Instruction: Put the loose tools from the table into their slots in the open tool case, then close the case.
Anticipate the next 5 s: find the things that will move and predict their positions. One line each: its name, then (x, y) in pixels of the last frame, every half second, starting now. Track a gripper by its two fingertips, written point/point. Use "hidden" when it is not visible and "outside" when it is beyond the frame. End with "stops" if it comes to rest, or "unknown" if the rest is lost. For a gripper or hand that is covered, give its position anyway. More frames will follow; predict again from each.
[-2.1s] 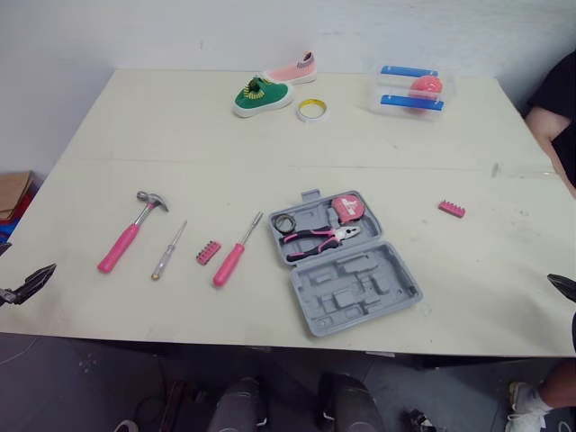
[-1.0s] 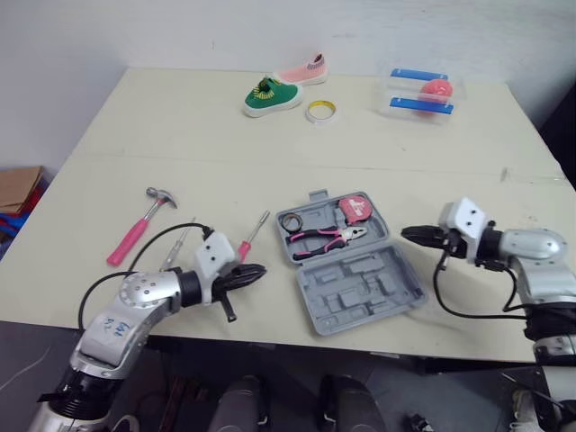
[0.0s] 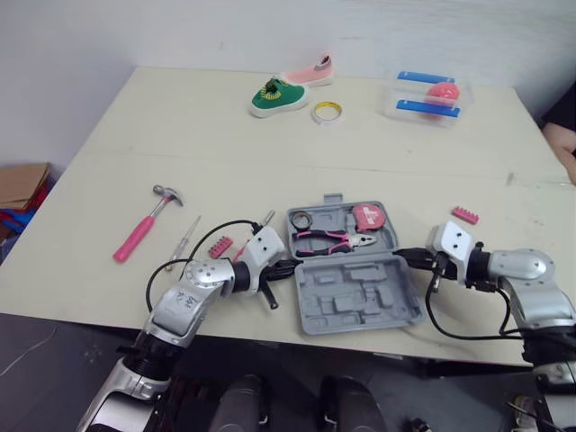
grey tool case: (351, 268) (350, 269) (349, 270) (345, 270) (339, 269) (348, 271) stops
clear tester screwdriver: (184, 244) (182, 245) (179, 246) (174, 249) (167, 252) (177, 247) (188, 246) (234, 241) (272, 242) (296, 253) (320, 264)
pink-handled hammer: (147, 223) (144, 225) (142, 226) (136, 229) (129, 233) (139, 227) stops
pink bit holder: (220, 247) (218, 248) (216, 249) (211, 251) (205, 253) (214, 250) (215, 249) hidden hidden hidden hidden
pink-handled screwdriver: (247, 246) (246, 246) (245, 247) (241, 249) (235, 250) (243, 247) stops
pink bit holder: (465, 215) (464, 214) (462, 214) (455, 211) (447, 208) (459, 213) stops
left gripper: (302, 261)/(301, 266) (216, 243)/(229, 257) (130, 226)/(157, 248) (52, 221)/(87, 245) (24, 232)/(58, 249) (130, 235)/(166, 248) (175, 245)/(205, 255) (233, 236)/(247, 246) (276, 236)/(279, 246) (295, 248)/(298, 256) (314, 260)/(316, 267)
right gripper: (393, 251)/(392, 254) (464, 252)/(449, 265) (534, 253)/(505, 275) (572, 254)/(534, 281) (536, 247)/(503, 278) (423, 218)/(410, 270) (407, 225)/(395, 277) (434, 228)/(416, 275) (449, 233)/(428, 276) (445, 240)/(424, 282) (442, 246)/(420, 287)

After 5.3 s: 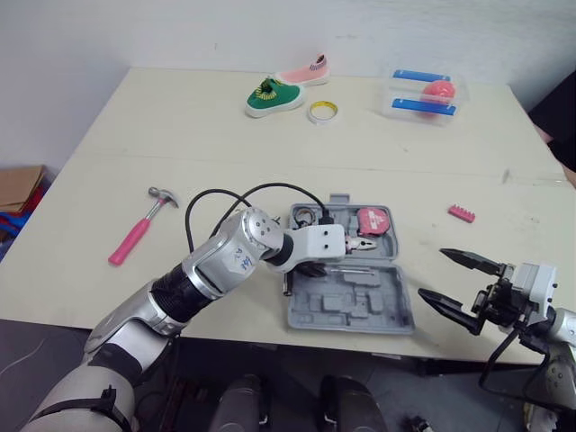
grey tool case: (348, 269) (346, 266) (345, 265) (345, 264) (343, 264) (342, 263) (339, 262) (339, 264) (332, 263) (329, 263) (326, 261)
clear tester screwdriver: (335, 271) (335, 265) (336, 262) (336, 262) (334, 262) (332, 262) (329, 262) (328, 263) (321, 263) (318, 263) (315, 262)
pink-handled hammer: (141, 225) (143, 224) (145, 224) (145, 224) (143, 225) (141, 226) (140, 226) (138, 228) (130, 233) (126, 234) (122, 237)
pink bit holder: hidden hidden hidden hidden (217, 249) (216, 249) (214, 250) hidden (212, 255) (204, 255) (200, 256)
pink-handled screwdriver: (247, 247) hidden hidden (248, 246) (247, 247) (246, 247) (244, 247) (243, 248) (236, 250) (233, 251) (230, 252)
pink bit holder: (462, 213) (464, 214) (466, 215) (465, 215) (463, 214) (461, 214) (458, 213) (459, 213) (450, 210) (447, 208) (443, 206)
left gripper: (325, 267)/(328, 274) (323, 260)/(325, 273) (320, 253)/(322, 266) (329, 249)/(329, 255) (342, 253)/(342, 257) (336, 259)/(336, 263) (331, 257)/(332, 260) (276, 223)/(283, 232) (86, 226)/(124, 249) outside outside
right gripper: (439, 250)/(418, 291) (437, 250)/(416, 291) (435, 250)/(414, 291) (434, 249)/(413, 290) (433, 248)/(412, 288) (432, 250)/(410, 291) (433, 251)/(410, 291) (471, 246)/(445, 287) (554, 257)/(520, 293) (559, 270)/(539, 307) (477, 246)/(459, 291)

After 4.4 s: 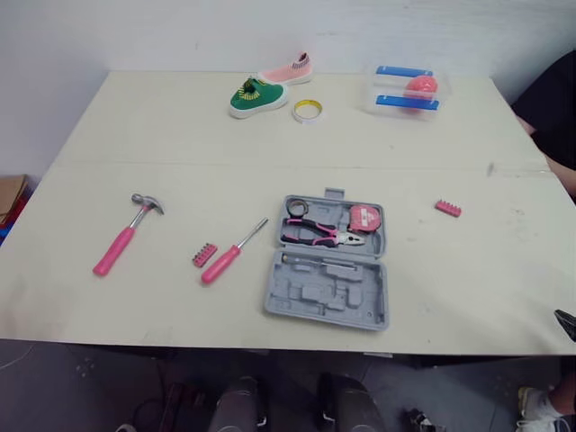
pink-handled hammer: (127, 234) (122, 236) (118, 239) (126, 230) (196, 227) (291, 244) (309, 259) (327, 275) (334, 279) stops
left gripper: outside outside (103, 233)/(136, 243) (117, 227)/(139, 236) (188, 225)/(196, 237) (283, 238)/(284, 255) (303, 254)/(304, 267) (323, 269)/(325, 279) (340, 267)/(341, 274) (343, 273)/(343, 278) (341, 278)/(342, 282)
right gripper: (574, 274)/(554, 311) (493, 250)/(475, 294) (411, 227)/(396, 278) (386, 217)/(370, 270) (414, 229)/(399, 280) (444, 247)/(432, 298) (444, 253)/(432, 304) (444, 259)/(432, 310) (434, 257)/(420, 306) (430, 256)/(417, 305) (429, 259)/(415, 309)

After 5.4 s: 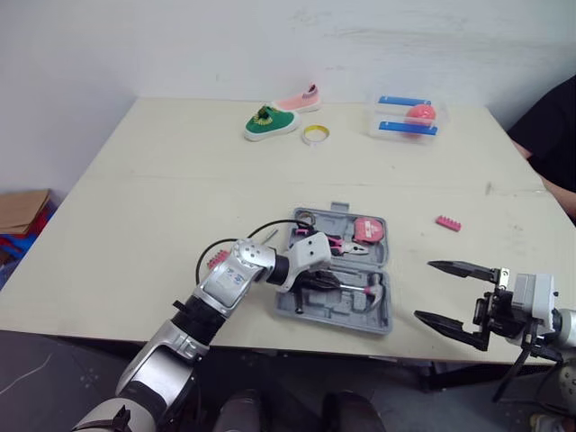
grey tool case: (337, 271) (338, 268) (339, 266) (333, 264) (329, 263) (330, 263) (332, 263) (333, 263) (335, 263) (328, 262) (329, 262)
clear tester screwdriver: (327, 270) (328, 267) (328, 265) (322, 264) (318, 263) (319, 263) (321, 263) (322, 263) (323, 263) (317, 261) (318, 261)
pink bit holder: (218, 259) (216, 257) (214, 255) (209, 257) (204, 258) (206, 257) (211, 252) (211, 250) (211, 248) (197, 251) (232, 261)
pink-handled screwdriver: (246, 257) (245, 256) (245, 252) (238, 253) (233, 255) (234, 254) (236, 253) (238, 252) (239, 252) (234, 253) (235, 253)
pink bit holder: (448, 223) (455, 218) (456, 215) (450, 211) (445, 207) (446, 207) (449, 209) (450, 209) (452, 210) (444, 206) (444, 206)
left gripper: (339, 281)/(340, 285) (341, 276)/(341, 281) (262, 202)/(274, 239) (157, 228)/(184, 258) (91, 248)/(128, 272) (168, 242)/(197, 266) (184, 245)/(211, 266) (193, 244)/(214, 259) (202, 243)/(217, 253) (192, 249)/(202, 256) (227, 256)/(233, 266)
right gripper: (428, 263)/(414, 312) (438, 266)/(424, 314) (498, 257)/(474, 302) (511, 251)/(485, 292) (504, 243)/(477, 283) (429, 228)/(411, 277) (413, 225)/(396, 277) (411, 223)/(394, 275) (408, 220)/(392, 274) (409, 223)/(392, 275) (407, 233)/(393, 286)

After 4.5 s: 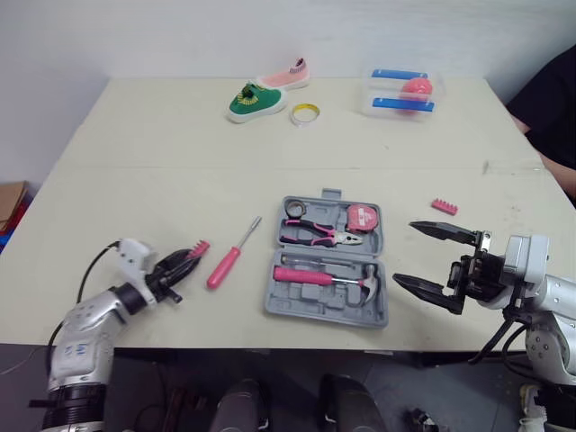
pink bit holder: (197, 251) (232, 261) (266, 270) (289, 280) (293, 287) (296, 287) (297, 287) (295, 287) (292, 288) stops
pink bit holder: (444, 206) (444, 206) (445, 207) (447, 208) (451, 209) (454, 211) (455, 212) (452, 210) (447, 209) (448, 209) (443, 206)
left gripper: (192, 249)/(202, 256) (227, 256)/(233, 266) (263, 262)/(264, 277) (285, 269)/(285, 287) (289, 276)/(291, 296) (295, 268)/(295, 288) (296, 271)/(295, 280) (271, 256)/(274, 267) (229, 225)/(239, 245) (68, 247)/(110, 265) (134, 233)/(167, 261)
right gripper: (409, 223)/(392, 275) (407, 233)/(393, 286) (404, 243)/(393, 297) (403, 251)/(393, 304) (404, 256)/(394, 308) (406, 261)/(395, 313) (404, 255)/(393, 307) (430, 246)/(412, 295) (475, 239)/(445, 280) (574, 268)/(546, 305) (530, 243)/(501, 274)

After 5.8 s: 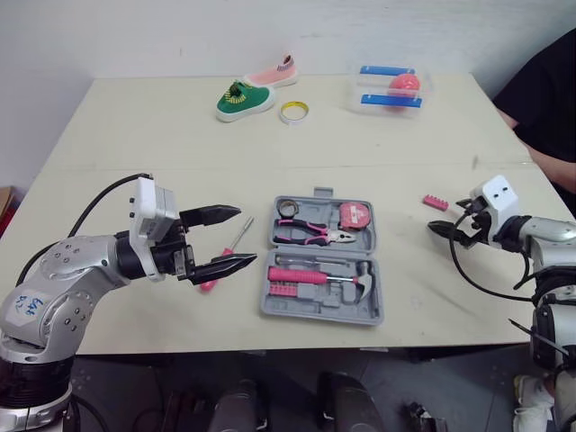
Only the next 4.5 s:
pink bit holder: (436, 203) (427, 201) (425, 200) (427, 201) (426, 200) (422, 199) (423, 199) (422, 199) hidden (422, 196)
left gripper: (241, 211)/(257, 256) (244, 212)/(259, 258) (249, 214)/(263, 261) (254, 216)/(269, 263) (259, 217)/(274, 264) (260, 218)/(276, 265) stops
right gripper: (455, 203)/(428, 224) (448, 199)/(417, 216) (442, 193)/(409, 207) (437, 187)/(404, 199) (437, 190)/(404, 190) (437, 194)/(400, 192) (438, 197)/(402, 190) (435, 197)/(406, 191) (429, 194)/(412, 190) (429, 192)/(409, 188)

